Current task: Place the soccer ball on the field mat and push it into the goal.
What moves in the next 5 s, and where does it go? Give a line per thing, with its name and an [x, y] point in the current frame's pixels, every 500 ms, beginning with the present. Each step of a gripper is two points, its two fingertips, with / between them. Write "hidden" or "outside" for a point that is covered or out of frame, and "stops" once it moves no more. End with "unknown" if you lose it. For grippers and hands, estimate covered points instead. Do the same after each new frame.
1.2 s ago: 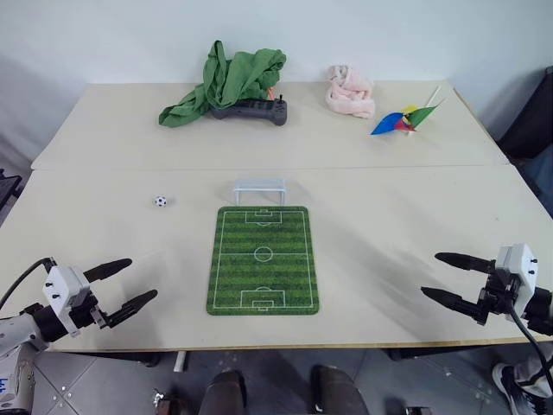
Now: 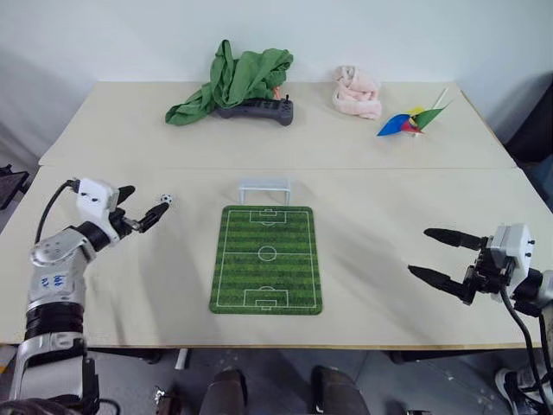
small soccer ball: [166, 200] [168, 199] [171, 199] [176, 207] [204, 229] [258, 256] [283, 271] [271, 285] [265, 294] [266, 297] [267, 299]
left gripper: [135, 188]/[168, 205] [154, 192]/[181, 203] [169, 196]/[187, 203] [179, 202]/[189, 210] [209, 223]/[217, 236] [263, 248]/[269, 264] [287, 263]/[293, 279] [276, 277]/[281, 293] [269, 286]/[275, 302] [271, 288]/[276, 305] [272, 285]/[278, 314]
right gripper: [423, 232]/[408, 267] [429, 234]/[411, 269] [435, 232]/[416, 266] [437, 231]/[417, 267] [432, 234]/[418, 274] [426, 251]/[420, 296] [423, 267]/[419, 315] [425, 269]/[421, 316] [426, 269]/[421, 317] [425, 267]/[420, 315] [424, 264]/[418, 311]

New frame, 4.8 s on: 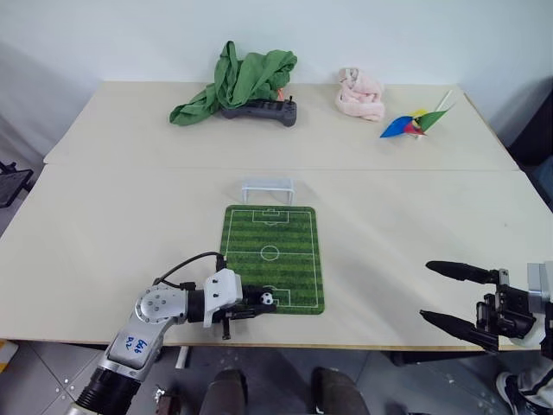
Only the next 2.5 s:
small soccer ball: [267, 299] [266, 300] [266, 300] [266, 300] [270, 274] [275, 189]
left gripper: [272, 290]/[276, 308] [271, 278]/[279, 322] [265, 296]/[266, 320] [264, 327]/[265, 335] [276, 283]/[279, 289] [254, 230]/[257, 234]
right gripper: [425, 265]/[420, 312] [423, 264]/[416, 309] [423, 258]/[418, 304] [420, 271]/[415, 317] [422, 274]/[412, 317] [433, 208]/[414, 246]

